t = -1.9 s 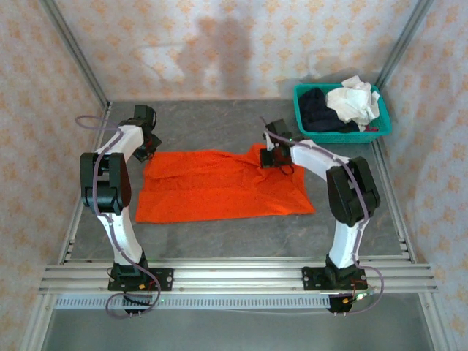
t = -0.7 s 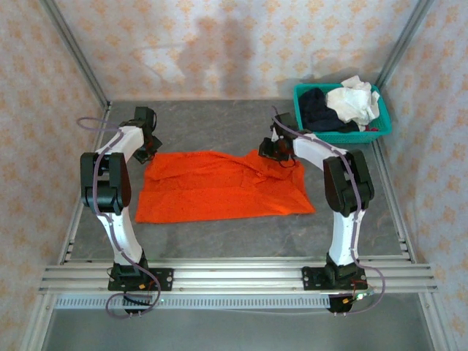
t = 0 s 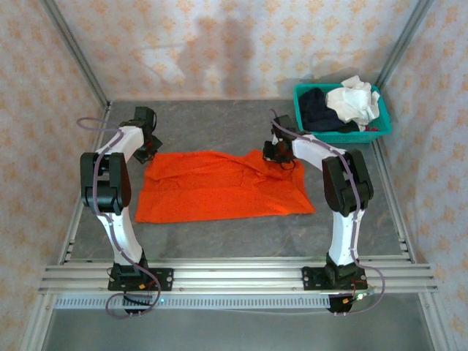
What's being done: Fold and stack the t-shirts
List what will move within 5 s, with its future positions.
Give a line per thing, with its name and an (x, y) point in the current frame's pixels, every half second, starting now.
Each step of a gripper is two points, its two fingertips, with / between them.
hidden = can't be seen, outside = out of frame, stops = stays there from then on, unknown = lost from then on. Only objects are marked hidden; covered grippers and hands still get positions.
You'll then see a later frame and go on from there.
orange t-shirt: (224, 186) (224, 186) (224, 186) (224, 186) (224, 187) (224, 187) (224, 187) (223, 186) (224, 178) stops
robot's left gripper: (148, 155)/(148, 155) (148, 155)/(148, 155) (148, 155)/(148, 155) (148, 154)/(148, 154) (148, 154)/(148, 154) (148, 154)/(148, 154) (148, 154)/(148, 154) (147, 150)/(147, 150) (143, 143)/(143, 143) (142, 138)/(142, 138) (142, 145)/(142, 145)
robot's right gripper: (266, 157)/(269, 158) (261, 159)/(273, 161) (269, 162)/(273, 163) (258, 166)/(258, 166) (246, 183)/(264, 175) (243, 180)/(257, 176) (243, 182)/(250, 180) (252, 170)/(252, 170) (279, 129)/(279, 129) (283, 109)/(283, 109) (284, 122)/(284, 122)

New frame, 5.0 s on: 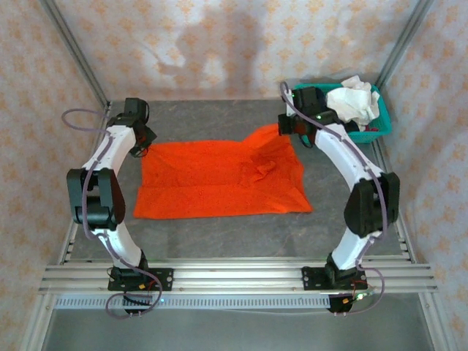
orange t-shirt: (224, 177) (224, 182) (223, 189) (223, 192) (223, 192) (223, 192) (222, 194) (220, 195) stops
robot's left gripper: (142, 145)/(142, 145) (139, 152)/(139, 152) (138, 162)/(138, 162) (136, 173)/(136, 173) (135, 176)/(135, 176) (137, 179)/(137, 179) (132, 171)/(132, 171) (129, 168)/(129, 168) (130, 182)/(130, 182) (132, 197)/(132, 197) (128, 205)/(133, 201)
robot's right gripper: (284, 122)/(284, 122) (287, 145)/(287, 145) (294, 162)/(294, 162) (296, 173)/(296, 173) (293, 182)/(293, 182) (291, 188)/(291, 188) (289, 193)/(289, 193) (289, 193)/(289, 193) (288, 196)/(288, 196) (285, 192)/(285, 192) (282, 181)/(284, 181)

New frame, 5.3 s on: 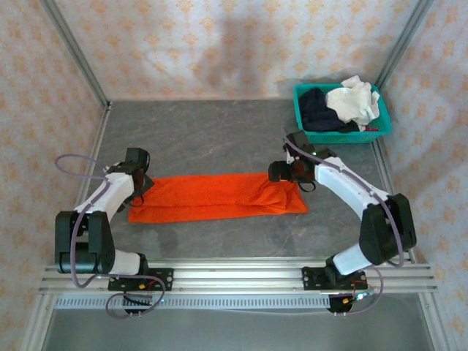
orange t-shirt: (218, 197) (219, 196) (218, 191) (213, 181) (211, 175) (212, 175) (218, 173) (228, 171) stops
robot's left gripper: (119, 203)/(140, 186) (146, 193)/(162, 182) (147, 197)/(163, 185) (158, 211)/(174, 198) (148, 196)/(170, 182) (151, 205)/(162, 200) (171, 212)/(179, 208) (211, 212)/(219, 208) (191, 221)/(209, 210) (180, 220)/(201, 212) (177, 226)/(200, 220)
robot's right gripper: (274, 176)/(295, 176) (259, 189)/(273, 190) (265, 177)/(279, 182) (244, 139)/(258, 141) (246, 134)/(261, 138) (263, 134)/(270, 138) (259, 128)/(263, 131) (245, 115)/(250, 118) (247, 118)/(261, 124) (243, 167)/(258, 170) (235, 225)/(245, 229)

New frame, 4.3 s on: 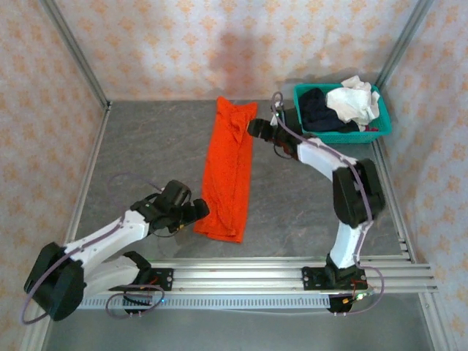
orange t-shirt: (228, 171) (228, 171) (228, 171) (228, 171) (229, 172) (229, 172) (228, 172) (228, 172) (229, 171) (230, 164) (230, 154)
robot's left gripper: (184, 221)/(205, 211) (177, 222)/(201, 216) (178, 226)/(201, 221) (181, 228)/(202, 223) (192, 231)/(201, 228) (194, 231)/(201, 229) (195, 231)/(201, 229) (199, 229)/(199, 229) (195, 231)/(195, 231) (201, 212)/(201, 212) (201, 180)/(201, 180)
robot's right gripper: (250, 127)/(265, 131) (236, 211)/(250, 214) (236, 230)/(245, 234) (238, 237)/(239, 237) (241, 238)/(241, 238) (240, 238)/(240, 238) (239, 238)/(239, 238) (240, 238)/(240, 238) (245, 236)/(245, 236) (240, 223)/(240, 223) (241, 192)/(241, 192)

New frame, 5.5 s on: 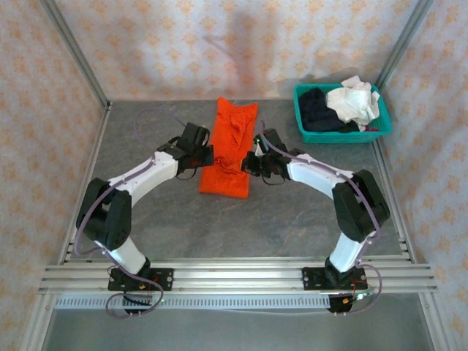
orange t-shirt: (230, 151) (231, 146) (230, 146) (230, 146) (231, 148) (233, 151) (242, 169) (242, 169) (242, 169) (242, 169) (243, 173)
robot's left gripper: (207, 156)/(207, 156) (210, 144)/(210, 144) (208, 146)/(208, 146) (198, 147)/(220, 143) (205, 157)/(212, 154) (219, 175)/(223, 174) (217, 193)/(223, 191) (189, 166)/(206, 157) stops
robot's right gripper: (243, 168)/(243, 168) (249, 158)/(249, 158) (246, 156)/(246, 156) (243, 148)/(254, 153) (234, 148)/(240, 150) (238, 157)/(241, 158) (249, 177)/(252, 178) (242, 181)/(256, 169) (240, 222)/(242, 206) (241, 221)/(242, 211) (241, 210)/(241, 210)

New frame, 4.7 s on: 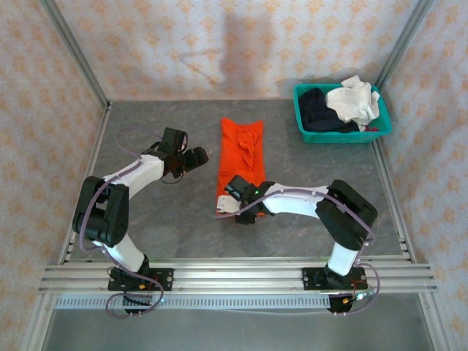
orange t-shirt: (242, 169) (244, 177) (246, 185) (246, 181) (247, 175) (247, 168) (246, 165) (246, 161) (246, 158) stops
robot's left gripper: (187, 168)/(204, 159) (190, 169)/(207, 160) (217, 164)/(224, 159) (225, 165)/(225, 165) (224, 165)/(224, 165) (225, 163)/(225, 163) (226, 162)/(226, 162) (225, 162)/(225, 162) (226, 161)/(226, 161) (225, 161)/(225, 161) (219, 164)/(226, 159)
robot's right gripper: (241, 215)/(242, 210) (244, 214)/(244, 214) (250, 225)/(250, 225) (250, 223)/(250, 223) (249, 187)/(249, 187) (249, 162)/(249, 162) (246, 149)/(246, 149) (245, 137)/(245, 137) (239, 134)/(239, 134) (235, 138)/(238, 131) (236, 136)/(249, 120)

